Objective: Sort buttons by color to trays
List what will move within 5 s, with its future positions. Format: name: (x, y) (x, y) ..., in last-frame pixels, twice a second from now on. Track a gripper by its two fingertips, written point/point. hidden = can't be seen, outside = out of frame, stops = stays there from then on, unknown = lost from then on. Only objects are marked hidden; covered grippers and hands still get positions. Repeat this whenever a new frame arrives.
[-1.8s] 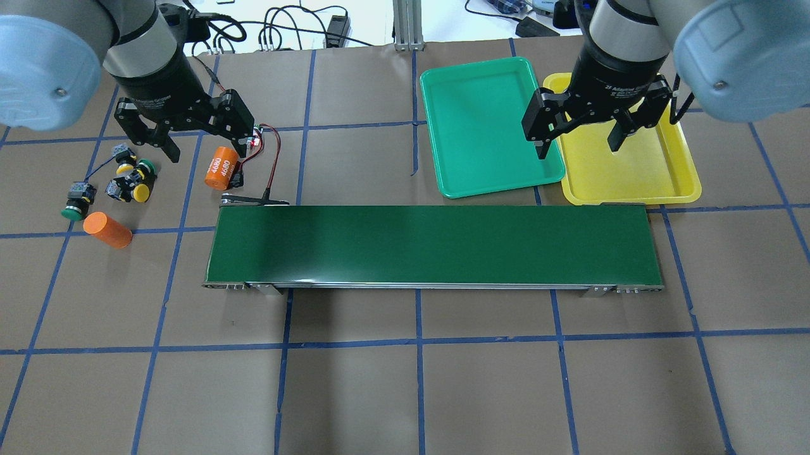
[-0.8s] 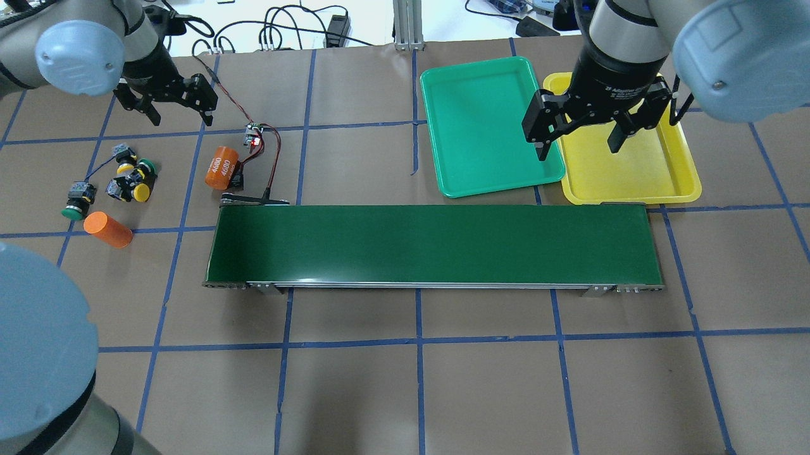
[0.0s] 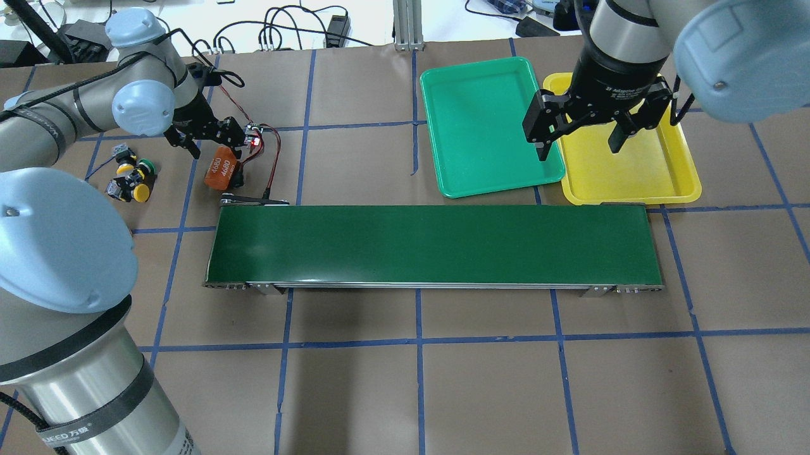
orange cylinder labeled 4680: (221, 167) (220, 168) (213, 169) (205, 171) (228, 225) (244, 239) (258, 243) (272, 246) (283, 248) (293, 248) (302, 247)
robot's left gripper: (200, 156)/(238, 156) (210, 168)/(237, 167) (209, 163)/(230, 162) (204, 167)/(224, 172) (229, 220)/(241, 238) (250, 234)/(254, 256) (268, 235)/(269, 258) (274, 225)/(277, 261) (215, 191)/(235, 227) (103, 188)/(141, 203) (67, 197)/(111, 202)

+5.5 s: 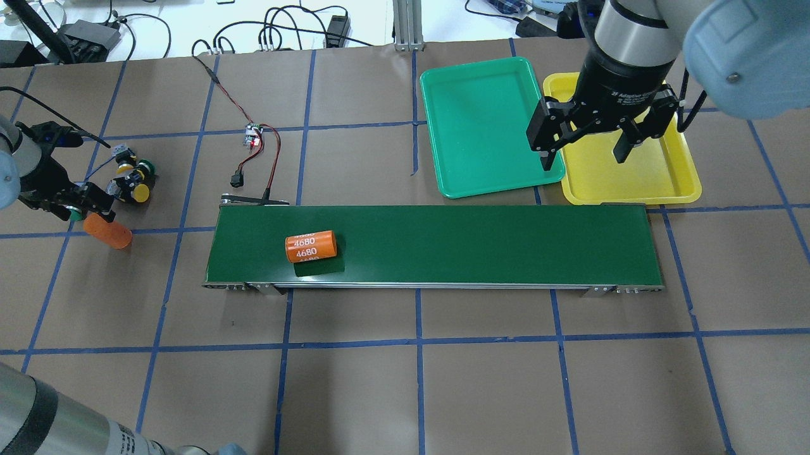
orange cylinder labeled 4680: (311, 246) (320, 246) (329, 246) (337, 246) (344, 243) (354, 240) (363, 242) (372, 242) (381, 242) (389, 243) (399, 243)
plain orange cylinder: (108, 230) (111, 226) (115, 222) (137, 212) (205, 201) (247, 217) (258, 230) (276, 232) (297, 235) (318, 237) (331, 238)
robot's left gripper: (72, 217)/(113, 218) (87, 222)/(124, 221) (94, 224)/(115, 224) (123, 204)/(146, 203) (200, 193)/(227, 193) (238, 211)/(265, 209) (240, 228)/(267, 226) (271, 227)/(317, 217) (273, 211)/(322, 198) (162, 159)/(208, 157) (107, 142)/(147, 148)

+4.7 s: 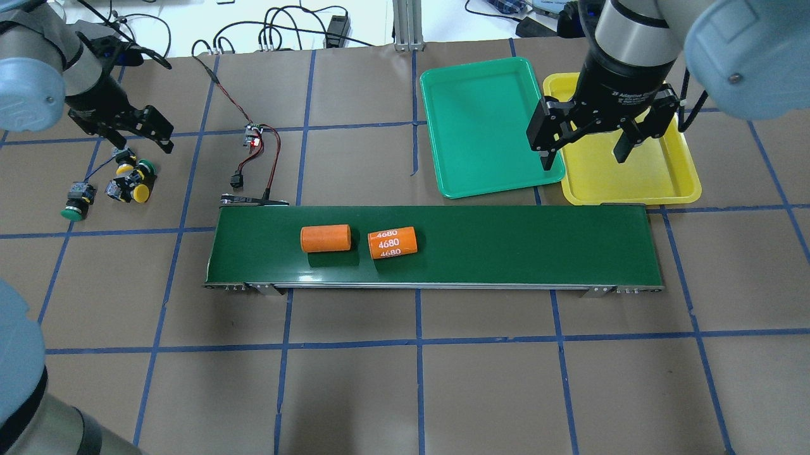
orange cylinder labeled 4680: (392, 243) (402, 243) (411, 243) (419, 243) (428, 243) (436, 243) (444, 243) (451, 243) (459, 243) (471, 243) (482, 243)
plain orange cylinder: (325, 238) (335, 238) (343, 238) (352, 238) (360, 238) (368, 238) (375, 238) (381, 238) (390, 238) (404, 238) (414, 238)
green push button: (139, 172) (139, 172) (139, 172) (139, 172) (139, 176) (139, 181) (186, 202) (245, 228) (276, 231) (299, 235) (309, 235)
robot's left gripper: (130, 147)/(173, 150) (104, 146)/(142, 152) (101, 168)/(135, 174) (115, 179)/(145, 182) (126, 181)/(142, 182) (121, 184)/(138, 185) (208, 217)/(228, 218) (259, 238)/(280, 238) (255, 225)/(290, 222) (152, 176)/(196, 165) (98, 172)/(138, 160)
robot's right gripper: (548, 163)/(615, 157) (547, 164)/(615, 158) (547, 165)/(614, 159) (547, 165)/(614, 159) (547, 163)/(614, 157) (558, 160)/(626, 156) (572, 165)/(641, 164) stops

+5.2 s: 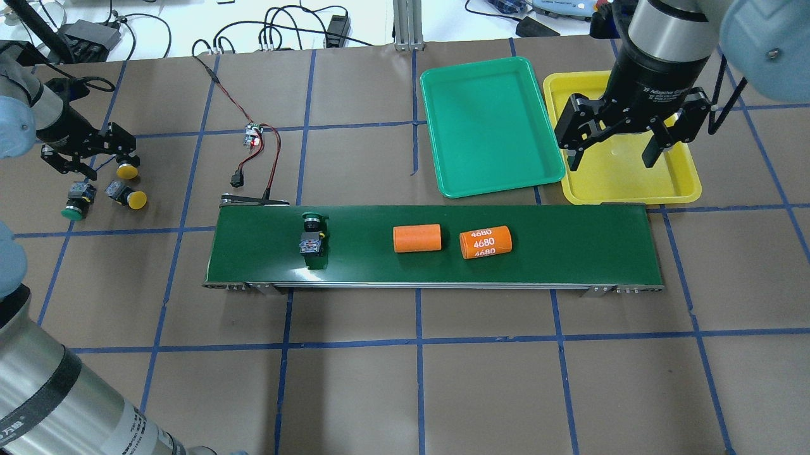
orange cylinder labeled 4680: (486, 243) (495, 243) (504, 243) (514, 243) (523, 243) (532, 243) (539, 243) (549, 243) (559, 243) (568, 243) (578, 243)
plain orange cylinder: (418, 238) (427, 238) (436, 238) (445, 238) (455, 238) (464, 238) (470, 238) (479, 238) (489, 238) (498, 238) (509, 238)
green push button: (313, 235) (322, 235) (330, 235) (339, 235) (347, 235) (356, 235) (363, 235) (372, 235) (381, 235) (391, 235) (400, 235)
yellow push button: (127, 195) (127, 195) (129, 193) (161, 200) (216, 216) (270, 231) (289, 242) (298, 241) (307, 241) (316, 241) (325, 241)
robot's left gripper: (97, 177)/(137, 164) (100, 192)/(140, 179) (114, 199)/(144, 189) (125, 194)/(147, 184) (185, 202)/(208, 188) (251, 244)/(272, 227) (256, 243)/(292, 211) (172, 169)/(214, 144) (103, 136)/(145, 127) (107, 158)/(145, 152) (110, 164)/(144, 158)
robot's right gripper: (574, 165)/(643, 163) (575, 165)/(645, 162) (575, 164)/(645, 161) (575, 165)/(644, 162) (575, 173)/(641, 167) (566, 198)/(630, 192) (560, 234)/(615, 220) (594, 248)/(630, 218) (623, 243)/(639, 201) (629, 233)/(640, 188) (613, 214)/(629, 168)

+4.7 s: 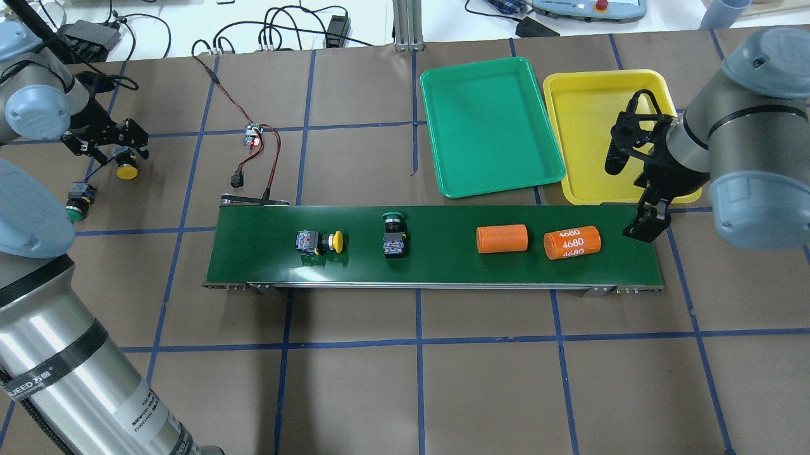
orange cylinder labeled 4680: (572, 243) (581, 243) (592, 243) (601, 243) (610, 243) (621, 242) (631, 242) (642, 242) (652, 242) (681, 242) (698, 239)
plain orange cylinder: (502, 238) (512, 238) (521, 238) (530, 238) (539, 238) (549, 238) (559, 238) (569, 238) (580, 238) (589, 238) hidden
green push button: (395, 235) (403, 235) (412, 235) (421, 235) (430, 235) (440, 235) (449, 235) (459, 235) (468, 235) (479, 235) (488, 235)
yellow push button: (320, 241) (328, 241) (337, 241) (345, 241) (355, 241) (364, 241) (374, 241) (384, 241) (394, 241) (403, 241) (412, 241)
yellow push button: (125, 162) (126, 161) (127, 157) (169, 151) (233, 192) (265, 215) (288, 231) (297, 231) (307, 231) (316, 231) (326, 232)
robot's left gripper: (108, 162)/(146, 156) (114, 164)/(141, 160) (120, 163)/(138, 159) (160, 159)/(179, 149) (222, 200)/(240, 187) (270, 234)/(285, 220) (252, 222)/(286, 192) (117, 196)/(162, 174) (26, 178)/(68, 178) (47, 178)/(79, 188) (67, 183)/(96, 192)
robot's right gripper: (628, 230)/(640, 184) (607, 210)/(624, 164) (602, 210)/(621, 165) (597, 213)/(616, 168) (587, 224)/(602, 180) (580, 233)/(593, 188) (574, 237)/(584, 192) (567, 236)/(582, 194) (555, 230)/(588, 201) (517, 236)/(563, 222) (496, 242)/(545, 236)

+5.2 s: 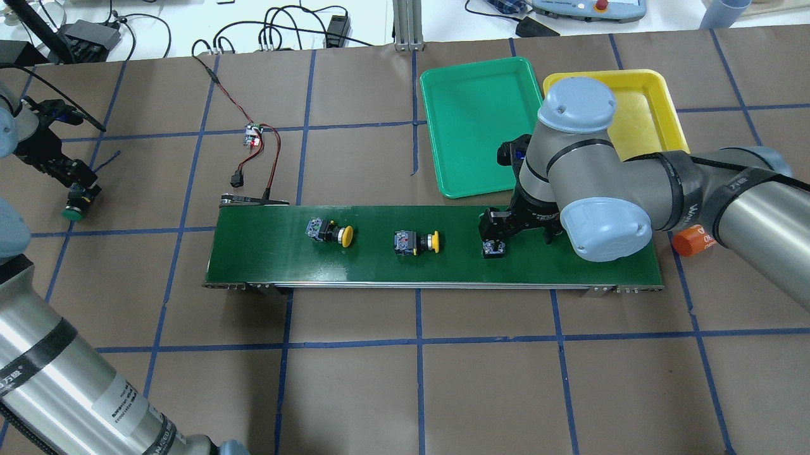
plain orange cylinder: hidden (616, 238) (627, 238) (636, 238) (646, 238) (662, 245) (668, 238) (666, 226) (666, 226) hidden hidden
green push button: (492, 235) (498, 235) (506, 235) (510, 234) (509, 173) (515, 156) (516, 148) stops
yellow push button: (416, 241) (427, 243) (436, 242) (445, 241) (456, 241) (465, 241) (474, 241) (483, 241) (493, 241) (502, 241) (511, 241)
yellow push button: (330, 233) (340, 233) (349, 233) (358, 233) (367, 233) (376, 233) (386, 233) (394, 233) (403, 233) (411, 233) (421, 233)
green push button: (78, 201) (80, 201) (139, 181) (230, 184) (272, 218) (295, 227) (309, 230) (316, 232) (325, 233) (332, 233) (343, 233)
robot's left gripper: (70, 185)/(98, 193) (80, 192)/(95, 193) (125, 177)/(145, 171) (212, 187)/(230, 177) (254, 222)/(271, 210) (286, 232)/(301, 218) (274, 237)/(299, 214) (243, 199)/(286, 169) (211, 159)/(270, 143) (205, 134)/(265, 133) (201, 124)/(260, 129)
robot's right gripper: (497, 244)/(545, 238) (494, 246)/(542, 241) (495, 249)/(536, 244) (504, 249)/(521, 246) (501, 191)/(518, 188) (513, 147)/(529, 145) (517, 148)/(554, 142) (528, 177)/(570, 160) (548, 224)/(577, 196) (565, 248)/(584, 213) (569, 255)/(581, 217)

